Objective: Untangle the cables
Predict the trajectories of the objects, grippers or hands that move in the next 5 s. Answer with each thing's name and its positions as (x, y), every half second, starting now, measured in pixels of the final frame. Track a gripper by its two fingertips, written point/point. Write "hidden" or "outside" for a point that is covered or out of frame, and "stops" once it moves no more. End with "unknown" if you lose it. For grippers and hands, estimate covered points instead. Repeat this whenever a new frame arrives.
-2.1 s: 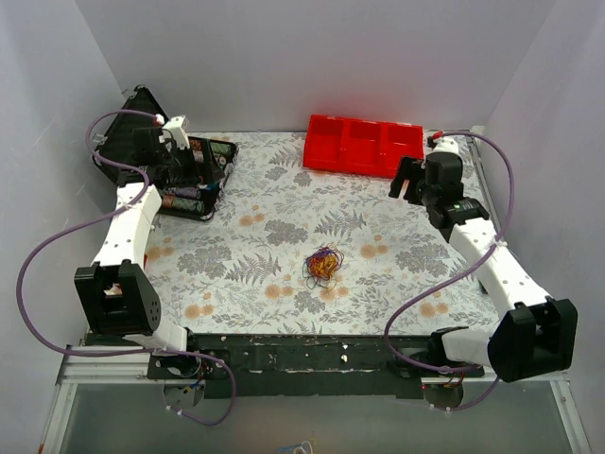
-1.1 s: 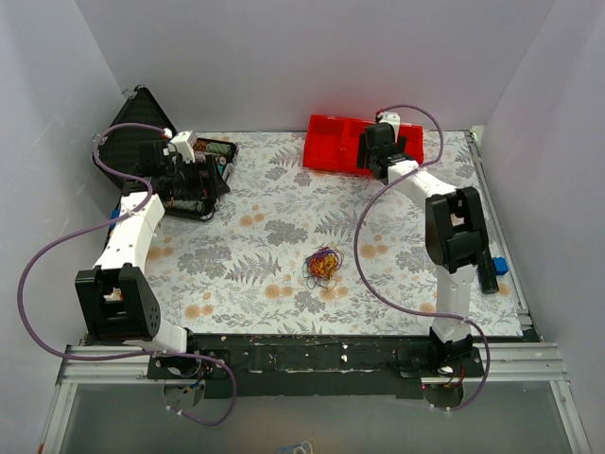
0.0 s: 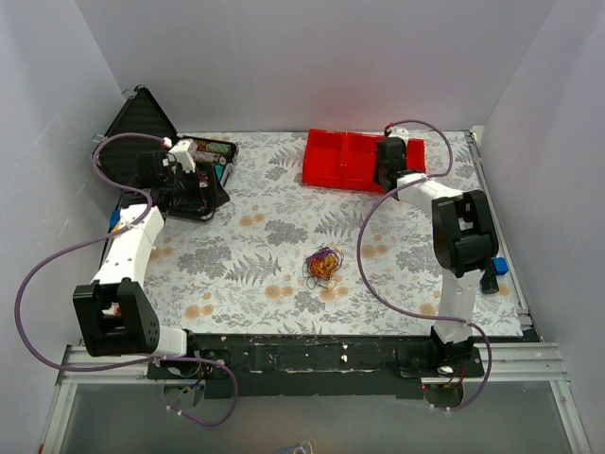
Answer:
red three-compartment bin: (363, 162) (338, 199) (327, 217) stops
multicoloured cable tangle: (323, 265) (323, 265) (323, 265) (322, 267) (317, 274) (308, 285) (310, 285) (309, 286) (309, 289) (309, 290) (306, 281)
thin purple cable: (322, 262) (322, 262) (322, 263) (321, 264) (316, 271) (308, 282) (310, 283) (309, 284) (309, 285) (309, 285) (306, 278)
thin purple cable: (324, 263) (324, 263) (324, 263) (323, 265) (318, 272) (309, 283) (311, 284) (310, 285) (310, 287) (310, 287) (307, 279)
robot's left gripper: (201, 199)/(230, 198) (209, 207)/(236, 211) (230, 222)/(256, 231) (261, 241)/(281, 259) (265, 246)/(285, 263) (265, 252)/(285, 270) (293, 267)/(307, 289) (308, 272)/(313, 288) (316, 278)/(316, 280) (316, 274)/(316, 275) (314, 263)/(315, 264)
robot's right gripper: (381, 174)/(386, 174) (357, 211)/(363, 211) (346, 231)/(352, 231) (340, 230)/(358, 232) (322, 267)/(338, 265) (319, 294)/(325, 293) (332, 294)/(339, 292) (337, 292)/(344, 290) (339, 292)/(344, 291) (330, 276)/(350, 267) (321, 276)/(339, 261)

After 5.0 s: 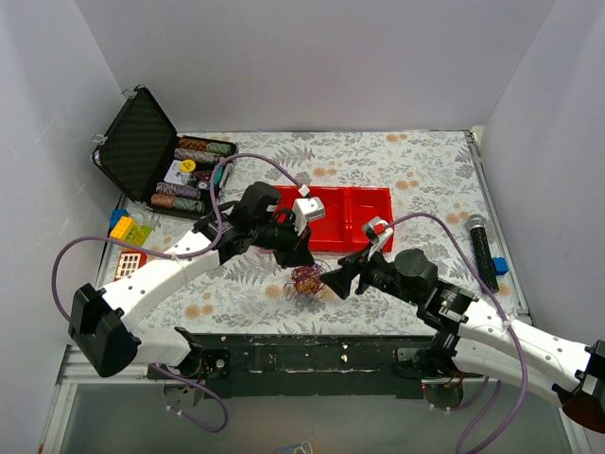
multicoloured cable tangle: (306, 281) (309, 292) (318, 298) (327, 307) (333, 312) (335, 313) (337, 314) stops
thin purple cable: (306, 277) (308, 285) (317, 266) (326, 246) (267, 113) (293, 181) (296, 272) stops
thin purple cable: (307, 279) (309, 288) (318, 294) (326, 303) (332, 307) (334, 308) (336, 308) (337, 308) stops
robot's left gripper: (314, 263)/(315, 264) (318, 258)/(319, 260) (327, 227)/(328, 229) (313, 160)/(314, 162) (233, 54)/(235, 56) (269, 94)/(272, 96) (272, 119)/(275, 121) (290, 213)/(304, 246) (304, 251)/(305, 284) (311, 260)/(313, 281) (312, 267)/(312, 269)
robot's right gripper: (320, 275)/(337, 261) (301, 270)/(316, 255) (302, 281)/(310, 272) (319, 304)/(330, 296) (326, 311)/(339, 304) (329, 311)/(342, 304) (331, 310)/(343, 303) (334, 309)/(346, 302) (337, 310)/(349, 303) stops

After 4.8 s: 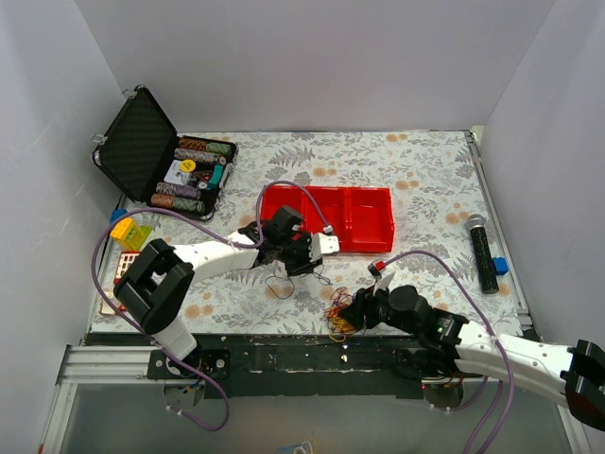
thin purple cable: (298, 278) (297, 270) (306, 198) (299, 180) (290, 176) (283, 184) (284, 202) (284, 221) (285, 224) stops
robot's left gripper: (312, 266)/(313, 272) (321, 229)/(321, 231) (292, 156)/(294, 158) (289, 120)/(291, 122) (286, 142)/(287, 144) (280, 136)/(281, 137) (280, 159)/(281, 160) (281, 181)/(282, 182) (284, 207)/(285, 208) (287, 230)/(288, 231) (284, 220)/(285, 221)

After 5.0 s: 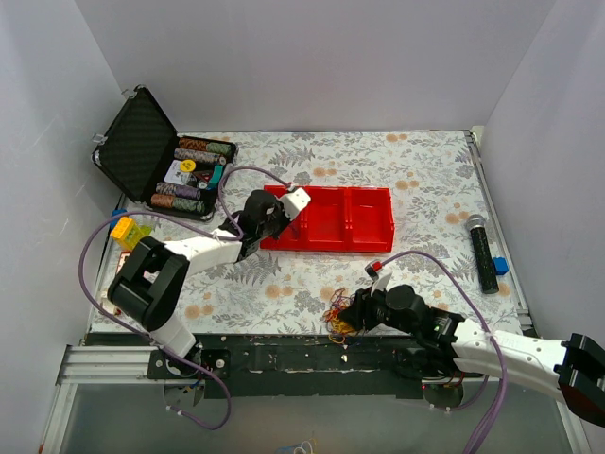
robot's left gripper: (284, 218)/(285, 219) (280, 203)/(294, 220) (278, 179)/(300, 207) (324, 278)/(323, 309) (336, 274)/(333, 300) (337, 286)/(333, 310) (339, 293)/(339, 296) (328, 270)/(328, 272) (315, 282)/(316, 305) (313, 295)/(315, 319) (317, 301)/(318, 302)

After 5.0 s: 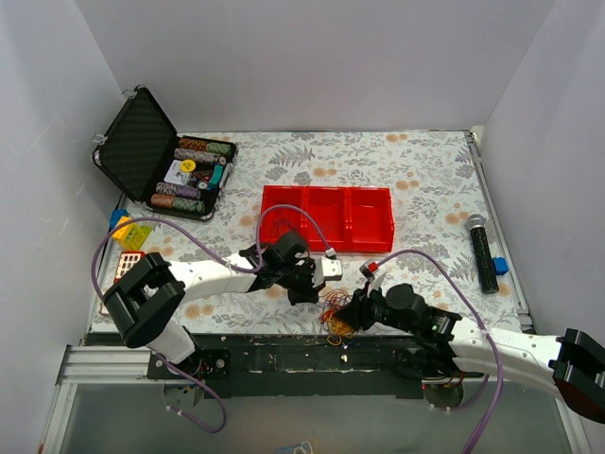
multicoloured cable tangle: (337, 316) (336, 317) (324, 301) (328, 300) (333, 297) (340, 302) (344, 309) (347, 313) (349, 316) (353, 318) (354, 319)
thin purple cable: (336, 307) (331, 287) (319, 259) (321, 253) (321, 241) (305, 213) (272, 174) (209, 135) (225, 117) (281, 124) (270, 133)
robot's left gripper: (317, 301)/(318, 302) (316, 231)/(317, 233) (309, 170)/(310, 172) (314, 174)/(315, 176) (312, 181)/(313, 183) (275, 108)/(277, 111) outside outside (189, 3)/(193, 5) (241, 37)/(244, 38) (255, 43)/(258, 44)
robot's right gripper: (334, 313)/(340, 308) (334, 315)/(341, 308) (330, 304)/(347, 290) (323, 275)/(344, 256) (312, 264)/(326, 254) (323, 292)/(336, 284) (324, 301)/(339, 293) (323, 302)/(340, 293) (324, 304)/(339, 295) (329, 307)/(344, 299) (330, 307)/(345, 299)

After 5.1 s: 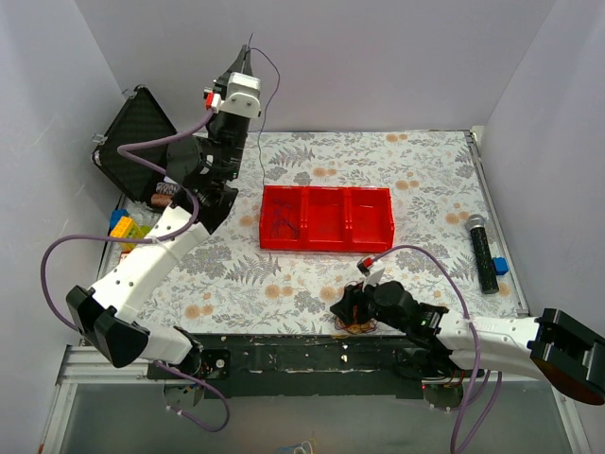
thin purple cable: (265, 134) (269, 149) (279, 178) (282, 194) (283, 209) (284, 224) (285, 228) (285, 228) (285, 228) hidden hidden
robot's left gripper: (246, 46)/(249, 46) (245, 54)/(248, 54) (251, 82)/(254, 83) (240, 116)/(242, 117) (264, 152)/(265, 154) (286, 187)/(287, 189) (281, 200)/(282, 201) (282, 214)/(283, 215) (280, 187)/(294, 205) (300, 207)/(314, 235) (328, 264)/(334, 293)
robot's right gripper: (331, 307)/(345, 299) (332, 307)/(346, 300) (332, 307)/(346, 300) (332, 307)/(346, 300) (333, 307)/(346, 300) (333, 307)/(346, 300) (335, 307)/(348, 301) (335, 307)/(348, 301) (336, 308)/(349, 301) (330, 297)/(345, 288) (347, 285)/(360, 277)

